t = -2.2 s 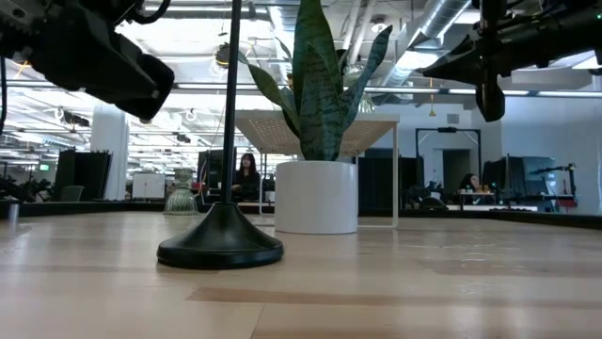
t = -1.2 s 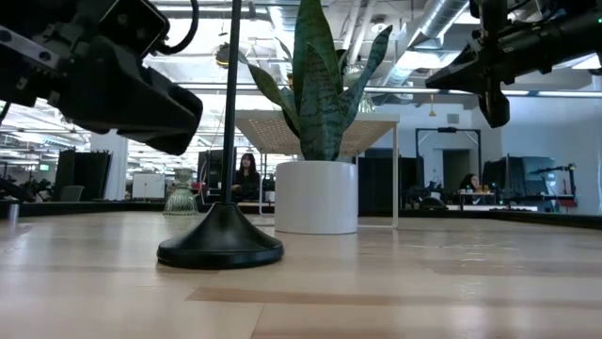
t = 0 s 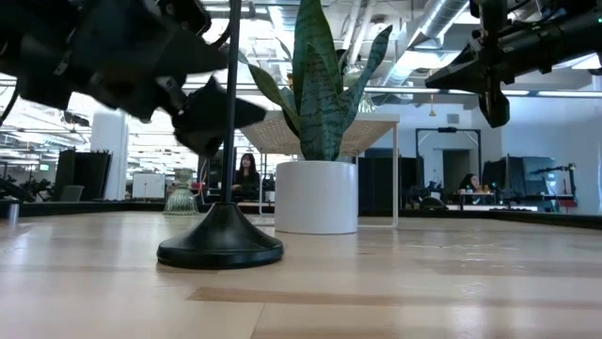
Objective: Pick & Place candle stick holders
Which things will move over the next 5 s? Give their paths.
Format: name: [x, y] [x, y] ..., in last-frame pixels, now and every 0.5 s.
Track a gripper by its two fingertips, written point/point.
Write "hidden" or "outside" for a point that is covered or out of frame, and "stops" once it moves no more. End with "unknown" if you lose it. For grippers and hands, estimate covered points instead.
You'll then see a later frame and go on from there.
tall black candlestick holder: [224, 135] [224, 135] [222, 123] [188, 81] [171, 35] [210, 18] [250, 14] [270, 37] [290, 59] [295, 69] [296, 74]
robot's left gripper: [258, 77]/[213, 10] [264, 43]/[238, 2] [254, 27]/[251, 23] [205, 55]/[204, 54] outside outside outside [286, 35]/[287, 34] [300, 64]/[301, 64] [299, 72]/[299, 71] [297, 81]/[297, 81]

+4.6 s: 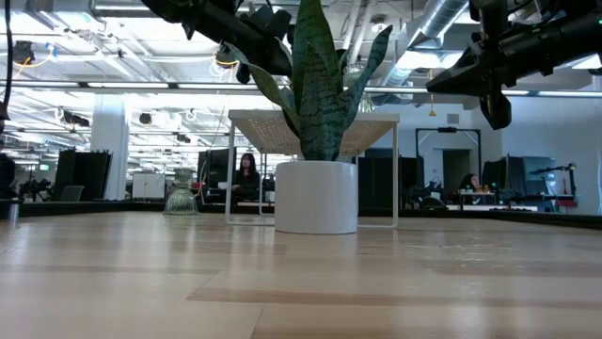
robot's left gripper: [299, 72]/[299, 71] [297, 82]/[297, 81] [294, 84]/[298, 80] [291, 75]/[300, 65] [254, 40]/[259, 29] [200, 76]/[204, 72] [172, 131]/[177, 130] [154, 118]/[154, 118] [138, 85]/[138, 85] [181, 78]/[181, 78] [159, 47]/[159, 47]

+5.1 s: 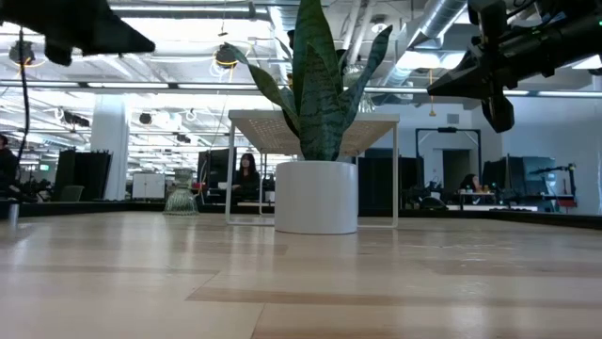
robot's left gripper: [156, 46]/[156, 46] [160, 111]/[160, 111] [146, 156]/[146, 156] [152, 174]/[152, 174] [157, 187]/[158, 187] [166, 196]/[166, 196] [170, 200]/[170, 200] [174, 186]/[182, 187] [163, 180]/[185, 182] [169, 185]/[189, 184] [184, 202]/[203, 203]

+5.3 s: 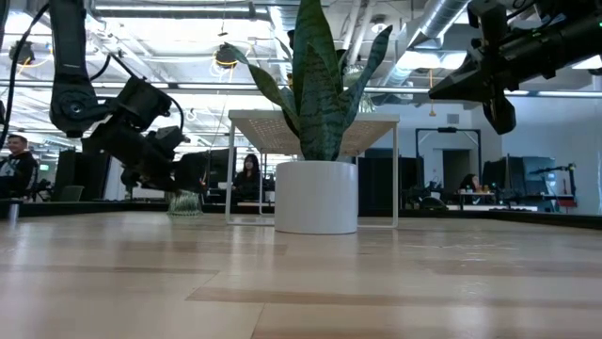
ribbed glass candle holder: [185, 192] [181, 192] [186, 192] [191, 179] [194, 137] [216, 87] [243, 87] [270, 88] [284, 91] stops
robot's left gripper: [186, 194]/[205, 194] [188, 192]/[199, 192] [195, 192]/[204, 192] [201, 175]/[209, 175] [201, 134]/[208, 131] [223, 84]/[230, 78] [265, 58]/[272, 52] [292, 72]/[300, 67] [299, 86]/[308, 81] [298, 88]/[310, 82] [295, 82]/[314, 71]

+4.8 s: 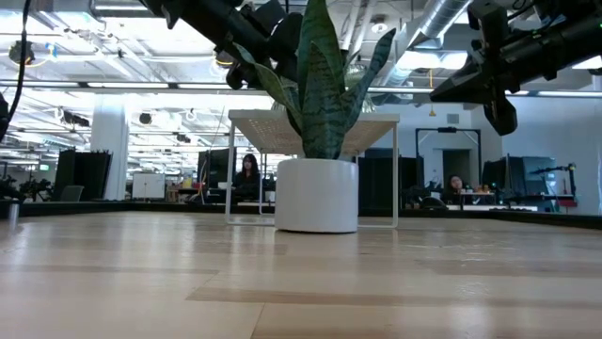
robot's left gripper: [296, 87]/[313, 78] [294, 72]/[315, 57] [277, 10]/outside outside outside outside outside outside stops
robot's right gripper: [430, 98]/[430, 98] [431, 100]/[431, 100] [431, 100]/[431, 100] [431, 100]/[431, 100] [431, 100]/[431, 100] [431, 100]/[431, 100] [424, 41]/[424, 41] outside outside outside outside

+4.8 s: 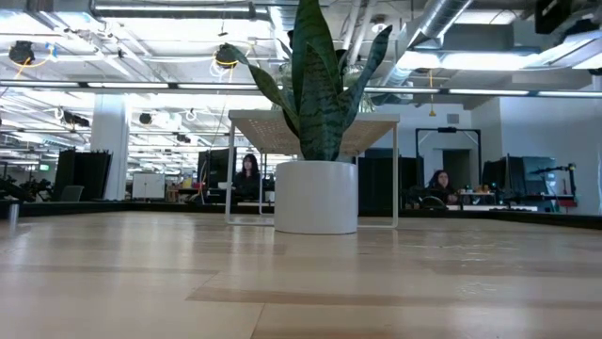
robot's right gripper: outside outside [497, 56]/[497, 56] [497, 73]/[497, 73] stops

